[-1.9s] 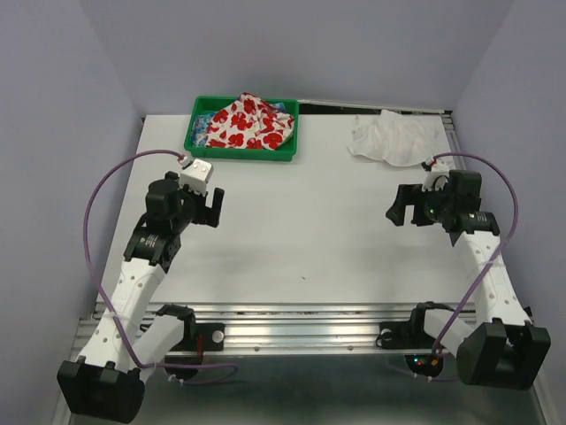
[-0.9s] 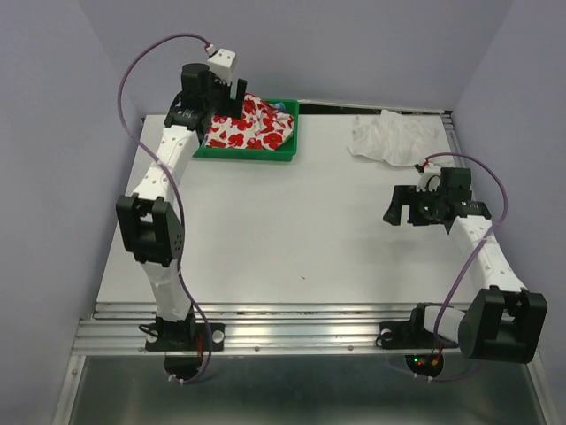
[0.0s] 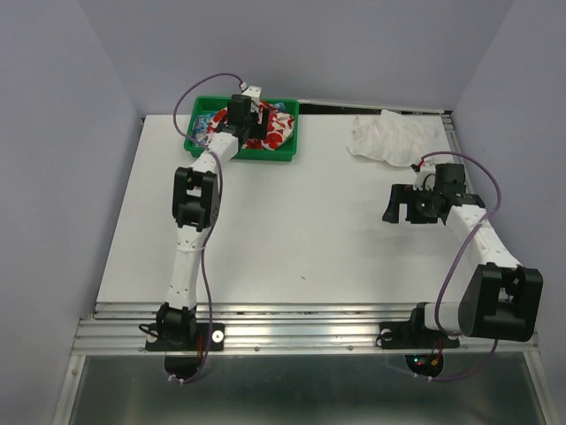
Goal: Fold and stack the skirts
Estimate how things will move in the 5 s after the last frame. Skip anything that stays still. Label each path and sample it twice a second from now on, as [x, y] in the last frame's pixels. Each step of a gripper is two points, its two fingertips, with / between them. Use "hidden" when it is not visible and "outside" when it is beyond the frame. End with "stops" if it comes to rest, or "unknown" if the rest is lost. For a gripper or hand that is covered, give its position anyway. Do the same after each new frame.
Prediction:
white skirt with red flowers: [250, 127] [250, 127] [251, 127] [256, 113] [267, 107] [274, 132] [276, 170] [278, 205] [277, 204] [278, 197] [285, 196]
robot's left gripper: [239, 127]/[262, 131] [242, 128]/[264, 131] [252, 135]/[254, 135] [239, 73]/[239, 73] [247, 31]/[247, 31] [265, 77]/[265, 77] [279, 148]/[279, 148] [278, 148]/[278, 148] [272, 147]/[272, 147] [254, 146]/[254, 146] [210, 165]/[210, 165]
robot's right gripper: [383, 217]/[408, 217] [383, 217]/[408, 218] [383, 216]/[409, 216] [384, 214]/[409, 214] [383, 200]/[408, 199] [371, 190]/[391, 183] [331, 233]/[345, 218] [300, 269]/[308, 246] [294, 258]/[295, 252] [328, 180]/[328, 180] [378, 159]/[378, 159]

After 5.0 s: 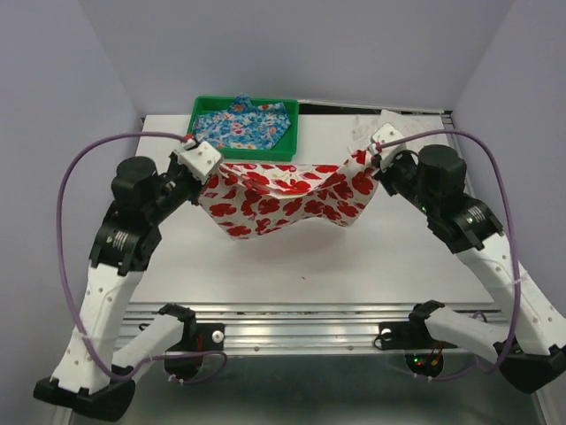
white skirt with red flowers: [285, 196] [300, 236] [301, 226] [302, 220] [302, 220] [302, 221] [291, 229] [288, 232] [291, 233] [296, 231] [301, 227]
robot's left gripper: [212, 163]/[212, 163] [208, 207]/[208, 207] [237, 200]/[237, 200] [237, 168]/[249, 177] [237, 179]/[247, 188] [250, 217]/[254, 222] [259, 192]/[262, 195] [249, 184]/[256, 189] [244, 215]/[250, 219] [272, 193]/[277, 197] [282, 182]/[289, 188]
robot's right gripper: [375, 159]/[375, 159] [392, 176]/[392, 176] [365, 194]/[365, 194] [354, 176]/[375, 164] [353, 189]/[363, 179] [356, 229]/[361, 223] [326, 279]/[328, 271] [330, 221]/[336, 212] [344, 240]/[348, 232] [334, 266]/[336, 258] [325, 270]/[329, 256]

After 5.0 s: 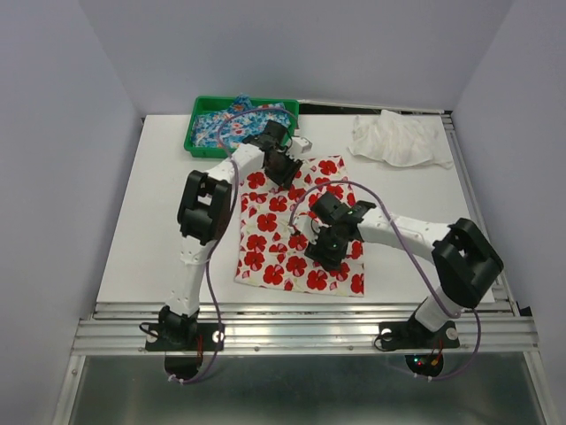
white skirt with red flowers: [301, 227] [301, 227] [301, 227] [301, 227] [301, 227] [301, 227] [301, 225] [299, 225] [295, 217] [290, 214] [294, 217]
robot's left gripper: [282, 182]/[289, 188] [244, 197]/[249, 209] [235, 236]/[238, 247] [234, 247]/[234, 256] [247, 276]/[244, 283] [247, 279]/[245, 284] [246, 275]/[243, 282] [245, 278]/[245, 278] [251, 264]/[251, 264] [244, 254]/[244, 254] [244, 251]/[244, 251]
robot's right gripper: [325, 270]/[329, 255] [355, 298]/[354, 282] [357, 304]/[355, 290] [359, 290]/[359, 290] [352, 288]/[352, 288] [349, 286]/[349, 286] [350, 284]/[350, 284] [354, 282]/[354, 282] [337, 256]/[337, 256] [361, 237]/[361, 237] [362, 212]/[362, 212]

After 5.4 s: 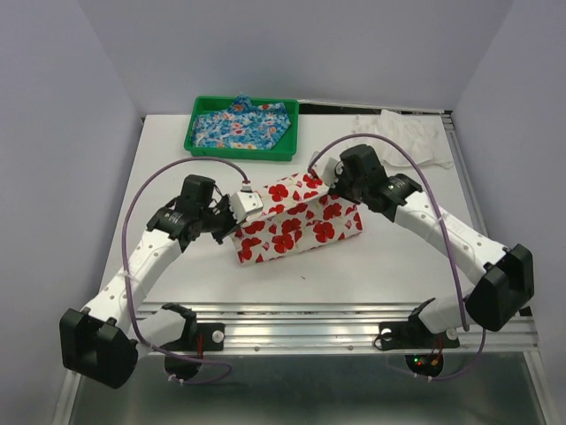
white skirt with red flowers: [297, 220] [294, 213] [292, 207] [291, 205] [291, 205] [305, 208] [317, 210] stops
robot's left gripper: [239, 227]/[239, 227] [236, 211]/[236, 211] [237, 195]/[241, 200] [235, 172]/[244, 181] [237, 183]/[240, 187] [243, 217]/[243, 218] [290, 254]/[290, 258] [279, 223]/[280, 223] [278, 229]/[278, 229] [277, 228]/[277, 228] [281, 231]/[281, 231]
robot's right gripper: [350, 182]/[350, 182] [337, 169]/[337, 169] [334, 175]/[335, 172] [326, 171]/[339, 153] [329, 204]/[338, 195] [356, 203]/[366, 195] [353, 166]/[364, 158] [324, 178]/[338, 175] [288, 222]/[300, 223] [287, 233]/[298, 233] [292, 236]/[294, 236]

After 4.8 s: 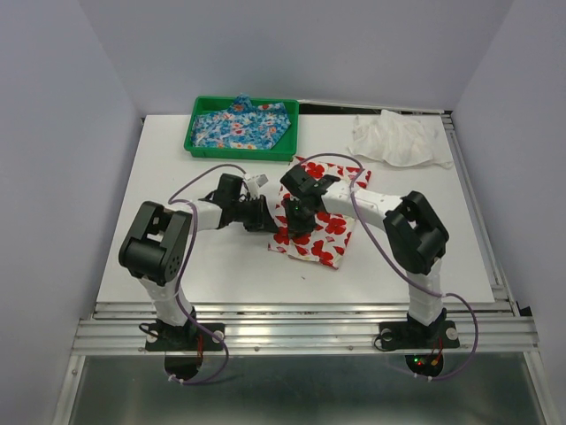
robot's left gripper: [279, 230]/[279, 230] [282, 235]/[282, 235] [283, 234]/[283, 234] [282, 234]/[282, 234] [269, 230]/[269, 230] [270, 230]/[270, 230] [273, 238]/[273, 238] [274, 238]/[274, 238] [274, 238]/[274, 238] [274, 238]/[274, 238] [253, 229]/[254, 229]
robot's right gripper: [290, 236]/[296, 236] [292, 233]/[292, 233] [283, 223]/[283, 223] [283, 232]/[283, 232] [286, 234]/[286, 234] [286, 233]/[286, 233] [286, 233]/[286, 233] [278, 224]/[278, 224] [273, 226]/[273, 226] [274, 230]/[274, 230] [273, 231]/[273, 231]

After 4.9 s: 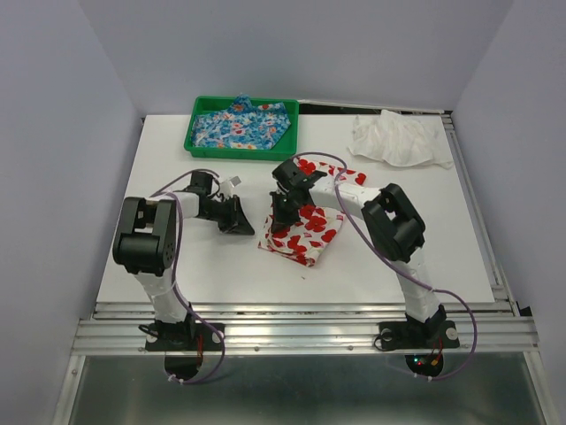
robot's left gripper: [255, 232]/[255, 232] [258, 233]/[258, 233] [264, 236]/[264, 236] [265, 237]/[265, 237] [263, 237]/[263, 237] [259, 229]/[259, 229] [264, 240]/[264, 240] [264, 240]/[264, 240] [265, 241]/[265, 241] [275, 244]/[275, 244] [277, 244]/[277, 244]
robot's right gripper: [273, 231]/[273, 231] [272, 231]/[272, 231] [272, 231]/[272, 231] [269, 228]/[269, 228] [266, 231]/[266, 231] [263, 232]/[263, 232] [262, 231]/[262, 231] [280, 192]/[301, 194] [304, 194]/[320, 198] [309, 206]/[318, 213] [304, 254]/[307, 257]

